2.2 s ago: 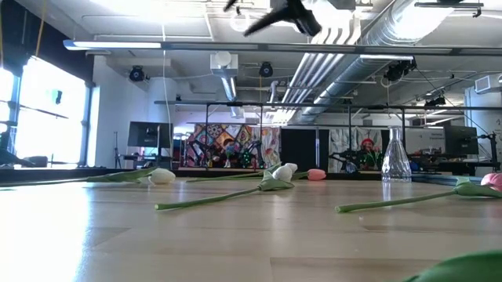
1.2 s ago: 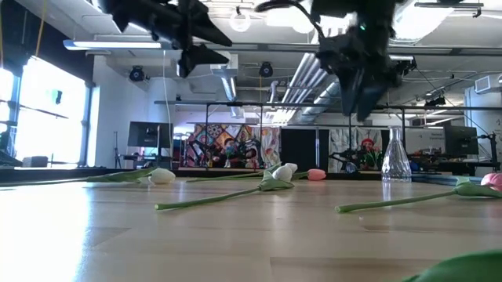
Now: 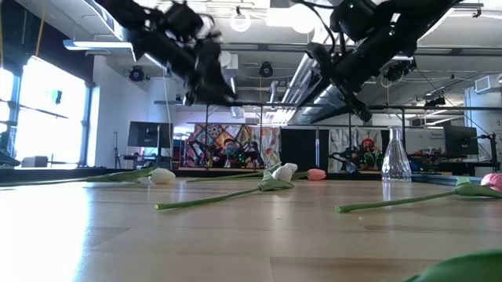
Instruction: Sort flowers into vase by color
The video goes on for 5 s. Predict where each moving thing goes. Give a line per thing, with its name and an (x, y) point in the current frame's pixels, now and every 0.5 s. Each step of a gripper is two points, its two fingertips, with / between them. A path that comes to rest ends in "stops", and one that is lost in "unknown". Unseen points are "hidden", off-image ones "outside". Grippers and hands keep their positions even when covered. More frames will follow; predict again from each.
white tulip with green stem: (253, 174) (255, 174) (257, 174) (260, 174) (267, 140) (275, 106) (288, 77) (325, 73) (361, 68) (390, 66) (404, 66)
robot's left gripper: (232, 108)/(237, 100) (231, 152)/(238, 149) (233, 175)/(239, 175) (231, 180)/(232, 180) (244, 137)/(244, 137) (258, 93)/(258, 93) (263, 89)/(263, 88) (245, 108)/(248, 102) (242, 110)/(246, 104) (243, 110)/(246, 104) (248, 106)/(251, 99)
robot's right gripper: (296, 107)/(308, 121) (299, 111)/(312, 125) (299, 110)/(312, 125) (299, 110)/(312, 125) (284, 88)/(295, 106) (281, 69)/(290, 89) (283, 76)/(283, 78) (328, 90)/(328, 91) (373, 64)/(373, 64) (390, 22)/(390, 22) (399, 44)/(399, 44)

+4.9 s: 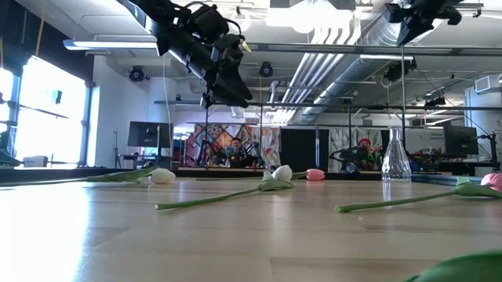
white tulip with green stem: (404, 66) (403, 69) (402, 75) (398, 80) (394, 89) (392, 100) (390, 111) (388, 116) stops
white tulip with green stem: (107, 178) (107, 178) (107, 178) (107, 178) (107, 178) (107, 178) (107, 178) (107, 178) (107, 178) (106, 179) (131, 163)
robot's left gripper: (248, 106)/(251, 99) (248, 106)/(251, 100) (249, 105)/(253, 100) (250, 105)/(254, 99) (249, 105)/(253, 100) (248, 107)/(252, 102) (234, 110)/(238, 105) (187, 122)/(190, 118) (130, 163)/(133, 162) (113, 181)/(115, 180) (131, 172)/(131, 172)
robot's right gripper: (399, 45)/(399, 45) (400, 50)/(400, 50) (400, 54)/(400, 54) (397, 61)/(397, 61) (391, 72)/(391, 72) (388, 89)/(395, 88) (369, 61)/(388, 66) (343, 15)/(356, 34) (332, 11)/(347, 31) (308, 20)/(324, 40) (322, 47)/(339, 60)

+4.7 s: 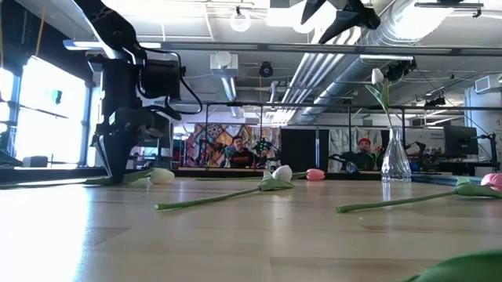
white tulip with green stem: (106, 179) (147, 153) (183, 115) (219, 78) (237, 64) (250, 60) (258, 58) (285, 58) (329, 59) (358, 59) (387, 58)
robot's left gripper: (117, 181)/(117, 181) (163, 150)/(163, 150) (224, 82)/(224, 82) (229, 70)/(229, 70) (251, 44)/(251, 44) (262, 36)/(262, 36) (273, 38)/(273, 38) (272, 44)/(272, 41) (269, 54)/(269, 50) (269, 55)/(270, 52) (269, 59)/(270, 56)
robot's right gripper: (302, 26)/(319, 44) (331, 52)/(349, 64) (362, 88)/(379, 91) (274, 66)/(293, 86) (264, 24)/(272, 47) (265, 18)/(271, 39) (266, 25)/(267, 31) (284, 30)/(284, 30) (339, 34)/(339, 34) (378, 27)/(378, 27) (399, 19)/(399, 19)

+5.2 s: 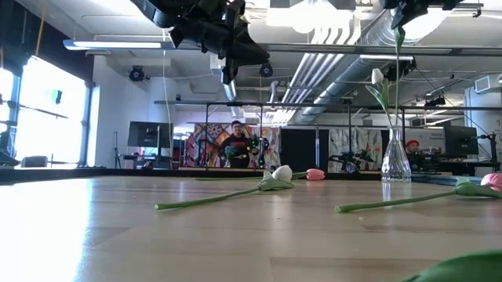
white tulip with green stem: (398, 58) (398, 59) (399, 64) (401, 72) (401, 70) (387, 104) (387, 109) stops
robot's left gripper: (269, 61)/(270, 58) (269, 62)/(269, 59) (268, 65)/(269, 62) (268, 65)/(269, 62) (261, 70)/(261, 67) (261, 69)/(262, 66) (253, 78)/(254, 75) (249, 82)/(250, 79) (248, 82)/(248, 81) (260, 84)/(260, 84) (260, 136)/(270, 129)
robot's right gripper: (394, 28)/(394, 28) (395, 28)/(395, 28) (395, 34)/(395, 34) (390, 41)/(399, 42) (379, 31)/(401, 35) (365, 64)/(386, 64) (371, 61)/(395, 63) outside/(367, 8) outside outside/(330, 1) outside/(352, 9)

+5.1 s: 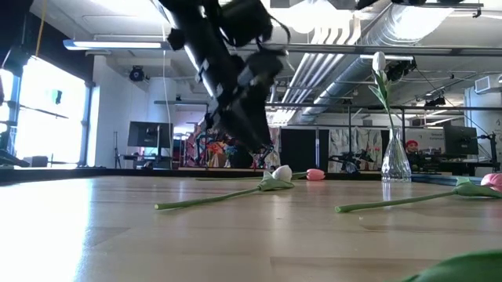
white tulip with green stem: (240, 190) (236, 189) (239, 184) (250, 127) (259, 37) (262, 2) (289, 17) (334, 40) (373, 52) (395, 56) (396, 66)
robot's left gripper: (257, 151)/(267, 146) (249, 190)/(260, 187) (245, 194)/(246, 194) (260, 122)/(260, 122) (286, 7)/(286, 7) outside outside (267, 51)/(272, 42) (254, 70)/(257, 64) (249, 74)/(253, 69) (245, 74)/(249, 69)
robot's right gripper: outside/(357, 9) outside/(381, 4) outside outside/(396, 26) outside outside outside (328, 37)/(328, 37) (366, 35)/(366, 35) (396, 35)/(396, 35) (387, 47)/(387, 47)

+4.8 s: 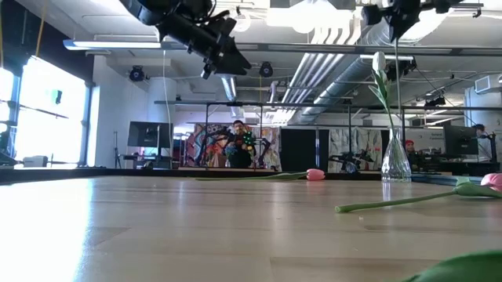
white tulip with green stem: (398, 60) (394, 76) (391, 92) (387, 109) stops
pink tulip with green stem: (439, 194) (439, 194) (439, 194) (439, 194) (439, 194) (439, 194) (439, 194) (439, 194) (440, 194) (448, 192) (466, 187)
robot's left gripper: (247, 73)/(251, 69) (244, 76)/(247, 71) (240, 81)/(244, 77) (236, 87)/(239, 83) (237, 89)/(241, 85) (243, 86)/(248, 81) (253, 77)/(259, 70) (254, 71)/(259, 64) (248, 76)/(250, 70) (238, 85)/(238, 81) (241, 85)/(243, 81)
robot's right gripper: (393, 42)/(393, 42) (384, 63)/(385, 63) (377, 58)/(393, 58) (362, 25)/(382, 31) (342, 1)/(358, 20) (351, 6)/(372, 32) (375, 35)/(405, 65) (407, 116)/(457, 139) (416, 182)/(473, 191) (466, 204)/outside (451, 191)/(454, 191)

